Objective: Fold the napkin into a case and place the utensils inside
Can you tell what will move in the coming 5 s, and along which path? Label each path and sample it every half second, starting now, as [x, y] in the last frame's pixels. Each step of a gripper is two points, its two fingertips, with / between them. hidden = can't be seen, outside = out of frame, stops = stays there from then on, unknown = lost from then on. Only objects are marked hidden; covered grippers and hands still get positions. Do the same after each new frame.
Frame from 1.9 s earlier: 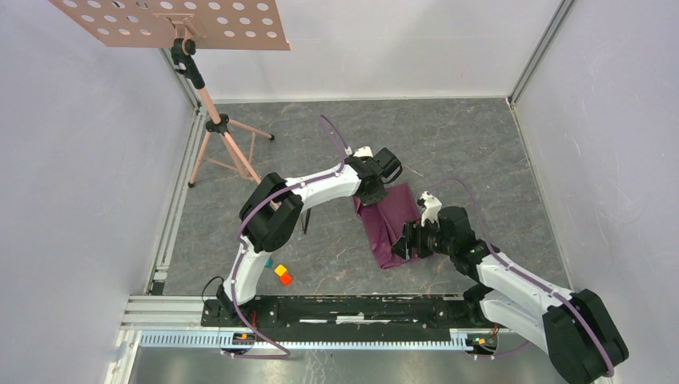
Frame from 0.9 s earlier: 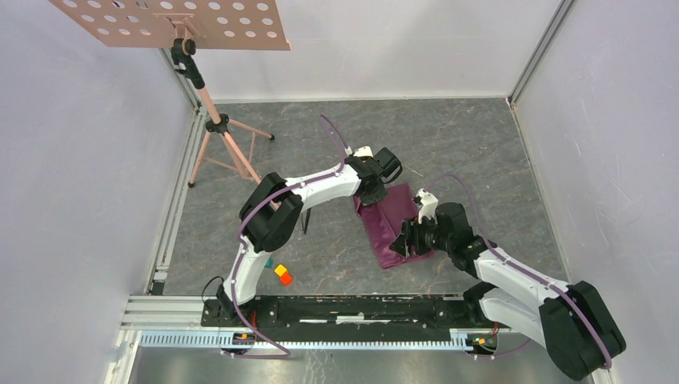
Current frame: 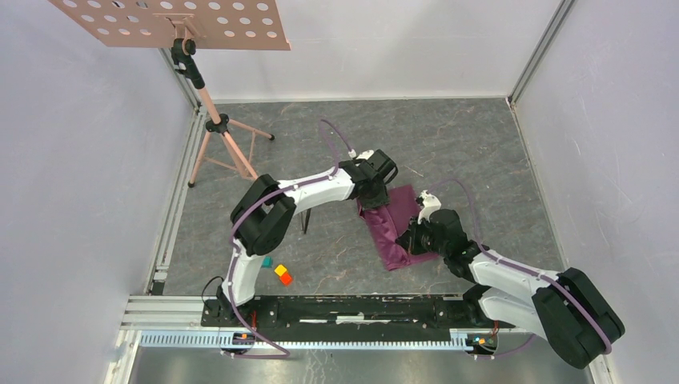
robot's left gripper: [376, 207]/[385, 204] [355, 198]/[361, 196] [363, 195]/[364, 195] [370, 198]/[372, 198] [371, 200]/[372, 200] [372, 200]/[372, 200] [373, 199]/[373, 199] [373, 198]/[373, 198] [374, 198]/[374, 198] [373, 197]/[377, 196] [381, 199]/[383, 199]
robot's right gripper: [396, 240]/[396, 240] [395, 239]/[395, 239] [395, 240]/[395, 240] [395, 242]/[395, 242] [388, 227]/[398, 224] [369, 216]/[370, 215] [365, 208]/[365, 208] [375, 239]/[376, 239] [378, 242]/[378, 242] [383, 233]/[389, 231] [383, 247]/[386, 245]

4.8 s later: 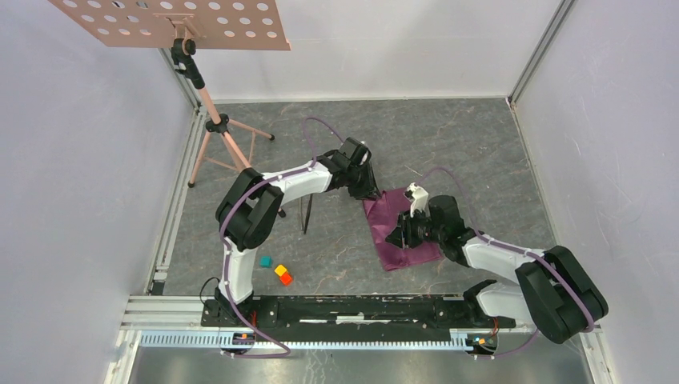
purple cloth napkin: [402, 228] [402, 226] [401, 222] [399, 218] [401, 217] [401, 216] [402, 216] [386, 220] [379, 222] stops
robot's left gripper: [377, 198]/[380, 197] [384, 196]/[385, 196] [384, 186]/[384, 186] [383, 187]/[384, 187] [382, 188]/[383, 187] [378, 188]/[389, 185] [371, 181]/[385, 178] [347, 227]/[362, 228] [378, 251]/[396, 257] [390, 255]/[403, 262] [393, 260]/[393, 260]
robot's right gripper: [385, 239]/[390, 236] [381, 251]/[384, 250] [373, 239]/[379, 236] [365, 242]/[370, 240] [373, 258]/[378, 254] [386, 221]/[399, 215] [426, 219]/[440, 220] [404, 238]/[409, 237] [429, 219]/[453, 226] [439, 215]/[460, 226] [425, 224]/[445, 230]

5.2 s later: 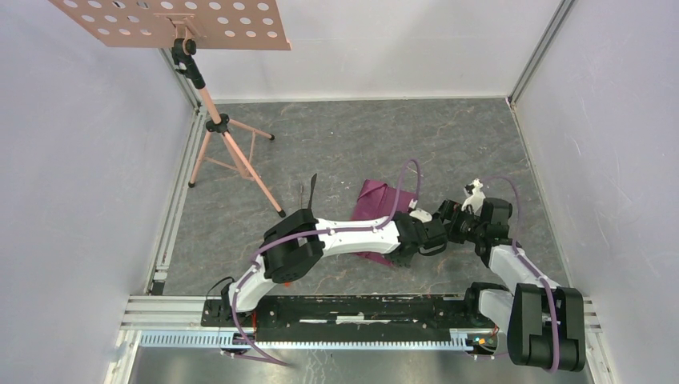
robot's left gripper: [392, 259]/[392, 259] [393, 254]/[393, 254] [391, 252]/[391, 252] [391, 252]/[391, 252] [390, 254]/[390, 254] [392, 254]/[392, 254] [394, 261]/[407, 267] [380, 194]/[380, 194] [382, 202]/[382, 202] stops
robot's right gripper: [418, 224]/[435, 229] [401, 225]/[413, 233] [394, 227]/[404, 236] [394, 225]/[402, 235] [398, 218]/[403, 226] [403, 210]/[406, 214] [404, 209]/[404, 209] [408, 201]/[408, 201] [407, 196]/[407, 196] [385, 193]/[385, 193] [377, 195]/[377, 195]

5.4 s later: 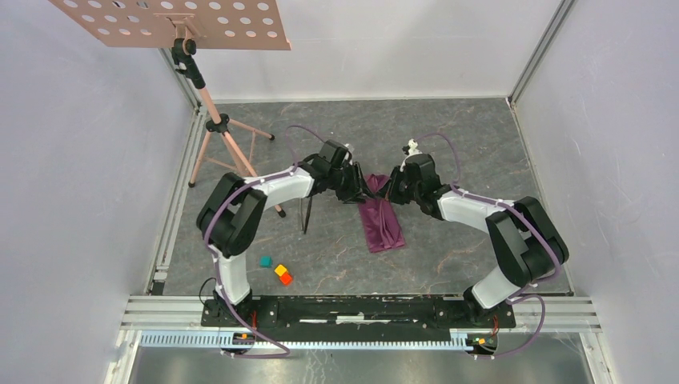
robot's left gripper: [366, 201]/[373, 198] [361, 207]/[365, 205] [362, 206]/[362, 206] [361, 207]/[363, 206] [357, 221]/[368, 219] [366, 220]/[367, 220] stops
robot's right gripper: [377, 194]/[377, 194] [376, 197]/[376, 197] [367, 198]/[367, 198] [365, 200]/[365, 200] [365, 201]/[365, 201] [363, 200]/[366, 201] [368, 187]/[385, 188] [372, 184]/[389, 187] [378, 188]/[392, 191] [375, 187]/[386, 190] [377, 184]/[380, 186]

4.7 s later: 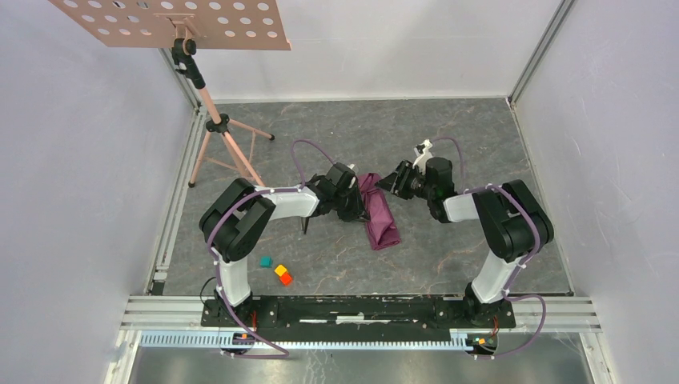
robot's left gripper: [368, 219]/[368, 219] [366, 219]/[369, 219] [338, 195]/[356, 193] [355, 179]/[361, 180] [355, 185]/[361, 187] [357, 185]/[357, 185] [358, 185]/[358, 185] [359, 185]/[359, 185] [350, 184]/[350, 184] stops
robot's right gripper: [376, 184]/[382, 186] [378, 185]/[378, 185] [374, 183]/[374, 183] [374, 184]/[374, 184] [374, 184]/[374, 184] [373, 184]/[373, 184] [363, 188]/[363, 188] [360, 188]/[360, 188] [357, 188]/[360, 189] [358, 184]/[360, 185] [348, 187]/[350, 187]

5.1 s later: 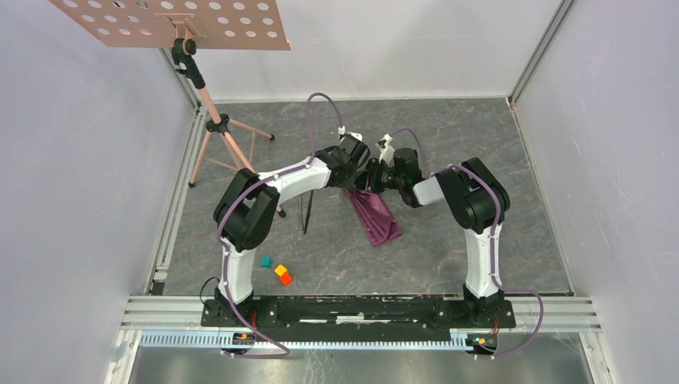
robot's left gripper: [346, 184]/[346, 184] [352, 186]/[352, 186] [352, 186]/[352, 186] [353, 186]/[353, 186] [354, 187]/[354, 187] [353, 187]/[358, 187] [345, 186]/[348, 186] [347, 191]/[350, 191] [336, 201]/[351, 201] [357, 226]/[363, 223] [364, 225]/[366, 224]
robot's right gripper: [348, 186]/[351, 187] [359, 181]/[359, 181] [349, 190]/[349, 190] [361, 187]/[363, 187] [355, 187]/[355, 187] [356, 188]/[357, 189] [364, 185]/[364, 185] [354, 189]/[354, 189] [365, 192]/[376, 187] [375, 222]/[384, 214] [374, 226]/[384, 216]

